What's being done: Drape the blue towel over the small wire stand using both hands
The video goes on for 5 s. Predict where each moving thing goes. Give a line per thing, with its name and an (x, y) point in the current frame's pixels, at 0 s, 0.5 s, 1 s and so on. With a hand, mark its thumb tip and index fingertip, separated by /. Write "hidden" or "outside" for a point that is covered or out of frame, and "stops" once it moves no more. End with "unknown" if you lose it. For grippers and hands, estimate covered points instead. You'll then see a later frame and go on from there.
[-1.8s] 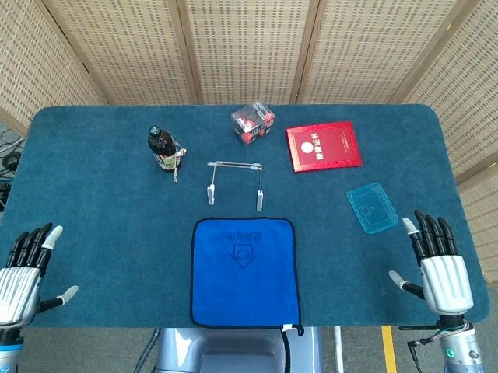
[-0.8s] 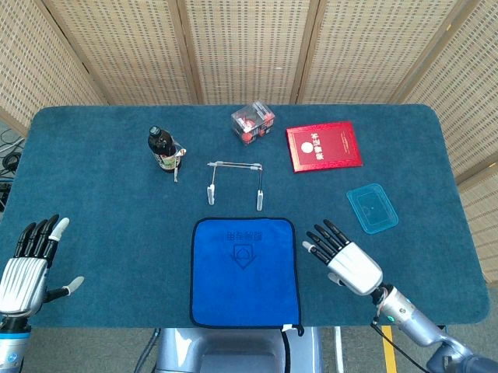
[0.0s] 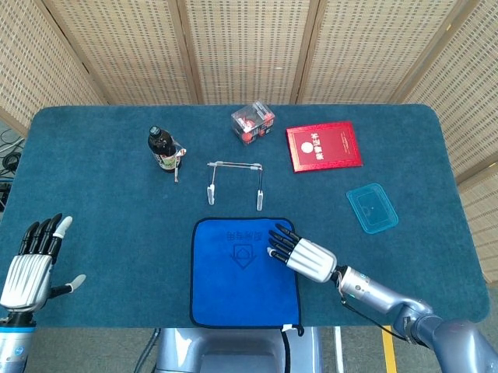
left robot hand: (85, 276)/(71, 218) (83, 275)/(68, 217) (83, 275)/(68, 217) (81, 275)/(66, 217) (82, 275)/(67, 217) (84, 276)/(70, 218) (85, 276)/(73, 218) (101, 274)/(99, 216) (134, 268)/(150, 237) (171, 269)/(189, 255) (185, 268)/(201, 260)
right robot hand: (289, 264)/(268, 249) (293, 263)/(274, 249) (288, 265)/(267, 253) (281, 265)/(259, 251) (278, 263)/(256, 248) (275, 263)/(255, 250) (274, 263)/(259, 255) (273, 264)/(263, 260) (273, 264)/(264, 260) (271, 263)/(262, 258) (270, 263)/(260, 258)

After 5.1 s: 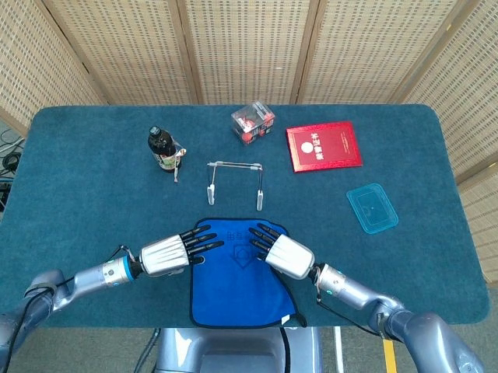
blue towel: (240, 274) (240, 274) (240, 274) (240, 274) (240, 274) (241, 274) (242, 274) (242, 271) (241, 261) (242, 244) (241, 229)
left robot hand: (187, 268)/(202, 260) (195, 268)/(212, 261) (195, 270)/(209, 265) (198, 269)/(213, 265) (203, 268)/(217, 264) (207, 268)/(219, 265) (208, 268)/(219, 266) (209, 266)/(219, 262) (208, 255)/(218, 250) (207, 239)/(217, 235) (205, 226)/(216, 221)
right robot hand: (269, 263)/(259, 258) (268, 262)/(258, 256) (268, 262)/(258, 256) (268, 262)/(257, 256) (268, 262)/(257, 256) (268, 262)/(257, 256) (269, 262)/(258, 257) (270, 260)/(259, 253) (268, 254)/(257, 245) (265, 235)/(256, 225) (266, 219)/(258, 208)

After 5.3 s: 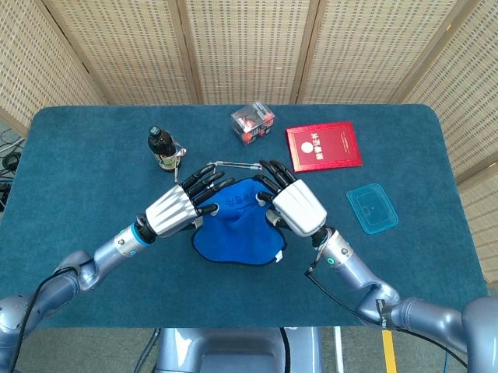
blue towel: (239, 223) (243, 210) (243, 194) (240, 185) (234, 178) (237, 177) (237, 180) (235, 180) (231, 181) (229, 180) (227, 181)
left robot hand: (203, 219)/(215, 213) (206, 204)/(218, 196) (212, 186)/(223, 178) (211, 175)/(221, 166) (204, 163)/(213, 155) (200, 163)/(209, 155) (192, 165)/(200, 156) (188, 167)/(195, 159) (183, 168)/(190, 160) stops
right robot hand: (268, 213)/(260, 202) (271, 195)/(265, 183) (268, 178)/(265, 165) (267, 167)/(264, 155) (265, 163)/(263, 152) (273, 163)/(272, 152) (279, 166)/(278, 156) (280, 167)/(279, 158) (278, 170)/(276, 160) (276, 171)/(274, 162) (272, 172)/(270, 162)

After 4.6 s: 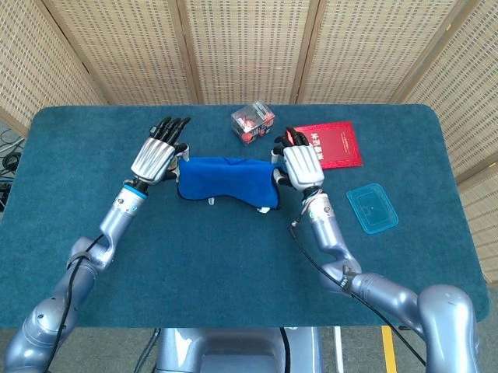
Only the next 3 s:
left robot hand: (179, 169)/(187, 160) (179, 169)/(186, 160) (178, 170)/(189, 152) (177, 176)/(194, 131) (169, 177)/(186, 129) (154, 181)/(168, 132) (120, 204)/(118, 148)
right robot hand: (275, 171)/(273, 162) (272, 172)/(269, 162) (270, 180)/(266, 149) (275, 181)/(272, 146) (286, 183)/(284, 147) (299, 191)/(297, 154) (333, 213)/(330, 177)

